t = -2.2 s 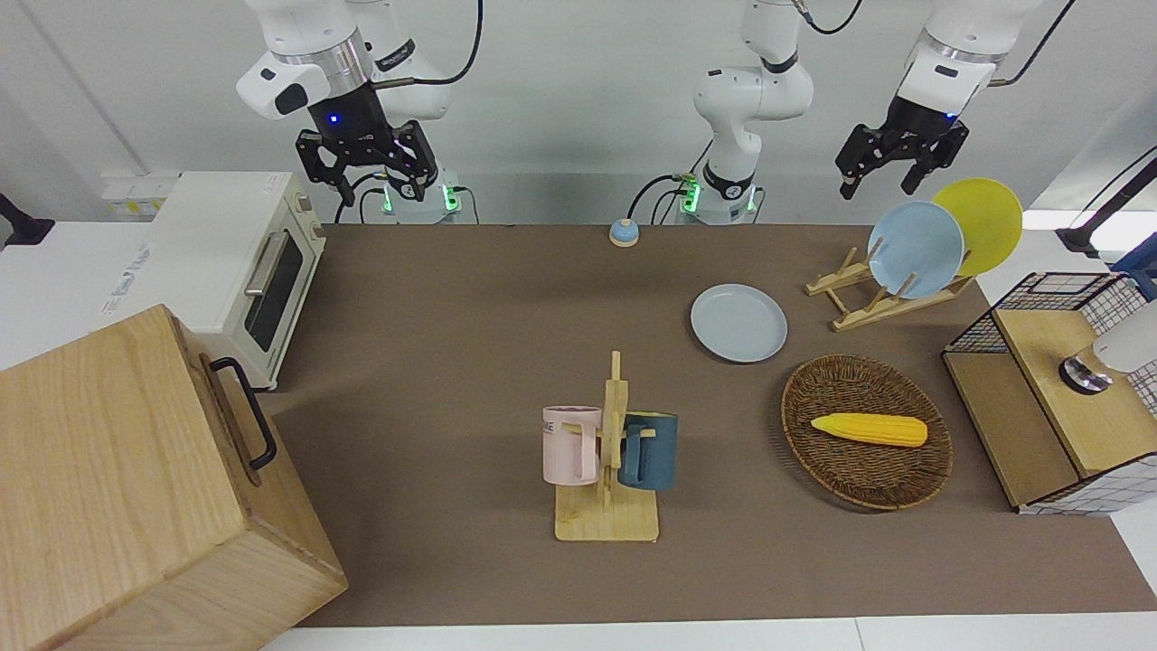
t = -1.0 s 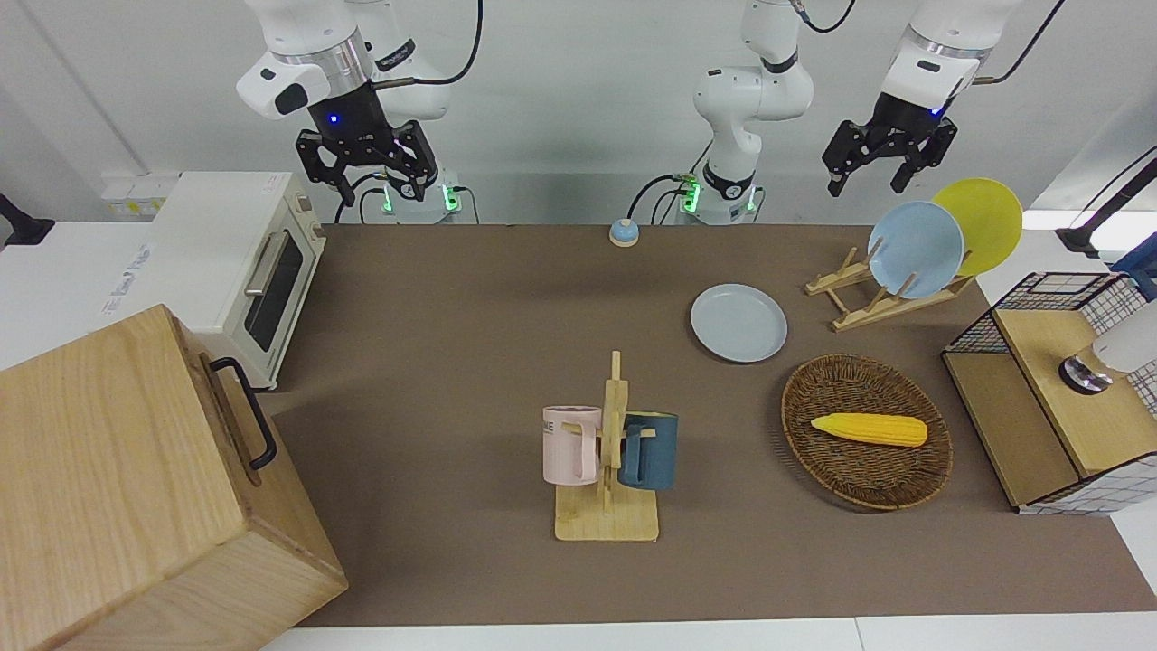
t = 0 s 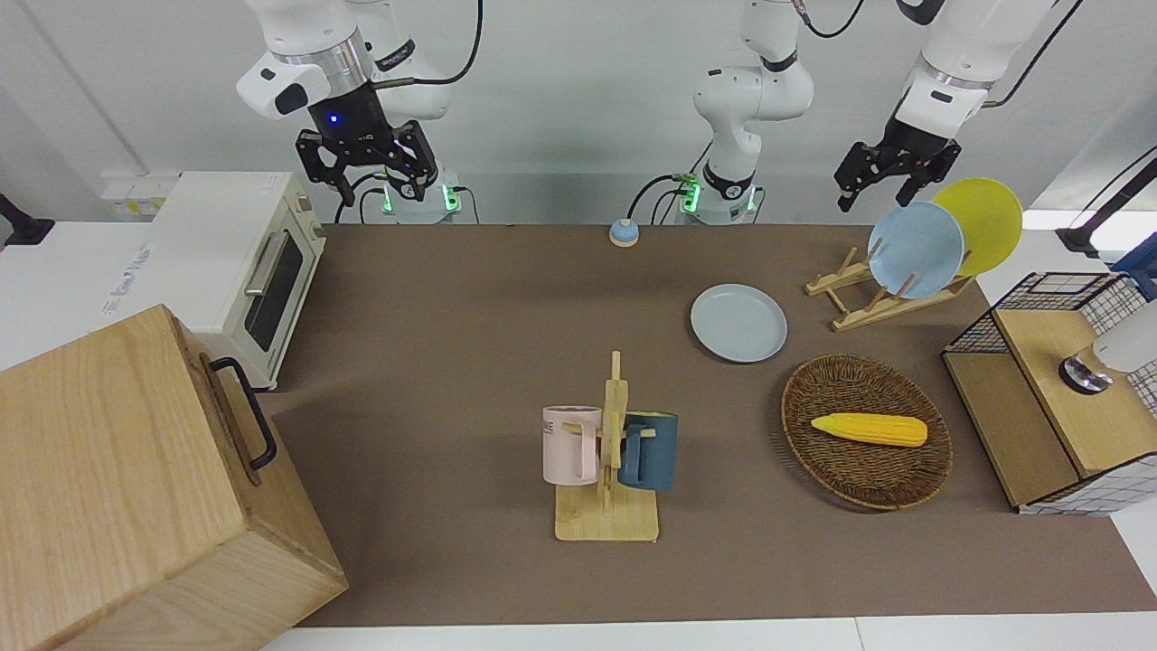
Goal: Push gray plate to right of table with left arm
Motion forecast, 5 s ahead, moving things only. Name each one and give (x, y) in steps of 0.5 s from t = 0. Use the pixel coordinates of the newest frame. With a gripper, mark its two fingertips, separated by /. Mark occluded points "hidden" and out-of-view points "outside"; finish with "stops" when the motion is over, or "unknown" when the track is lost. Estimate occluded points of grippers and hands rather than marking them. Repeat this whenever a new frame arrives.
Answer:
gray plate: (738, 322) (738, 322) (738, 322) (738, 322) (738, 322) (738, 322) (738, 322) (736, 320) (721, 317) (689, 314) (652, 310)
robot's left gripper: (844, 208)/(898, 203) (825, 229)/(877, 227) (801, 262)/(850, 259) (787, 285)/(830, 282) (768, 302)/(808, 299) (762, 310)/(799, 307) (767, 312)/(786, 311) (774, 313)/(776, 312) (763, 313)/(765, 313) (726, 311)/(727, 310) (691, 306)/(692, 306)

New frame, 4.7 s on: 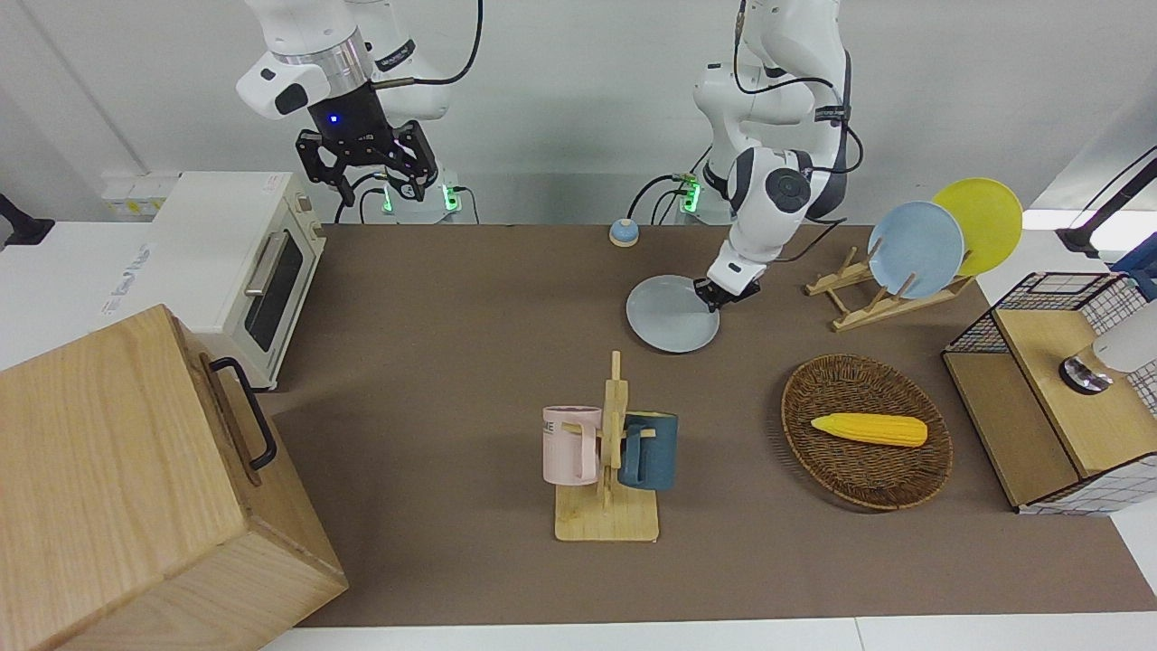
gray plate: (673, 313) (633, 308) (607, 307) (577, 311) (550, 313) (528, 315) (514, 318) (504, 321) stops
robot's left gripper: (710, 308)/(712, 308) (672, 304)/(674, 303) (648, 300)/(649, 300) (618, 305)/(619, 305) (589, 305)/(591, 304) (567, 305)/(569, 304) (554, 307)/(556, 307) (540, 314)/(542, 313) (530, 320)/(558, 315) (548, 315)/(592, 312) (601, 309)/(649, 306)

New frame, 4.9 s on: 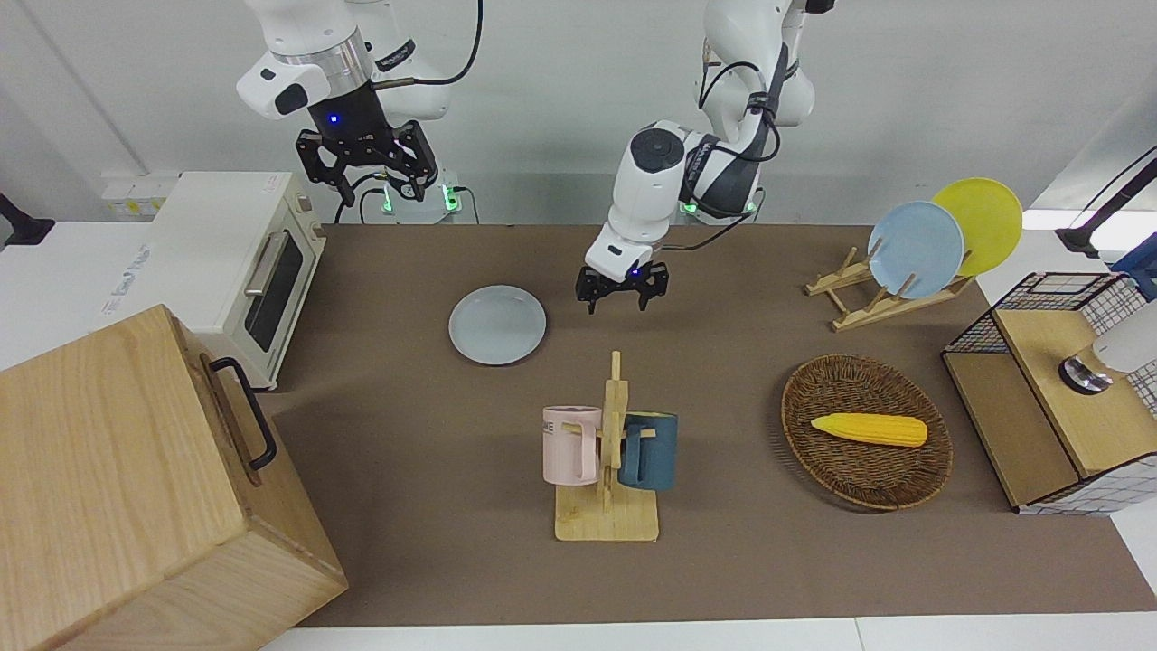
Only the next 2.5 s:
robot's left gripper: (592, 311)/(639, 307) (655, 308)/(703, 303) (722, 306)/(772, 302) (789, 271)/(841, 268) (814, 226)/(870, 224) (821, 202)/(878, 198)

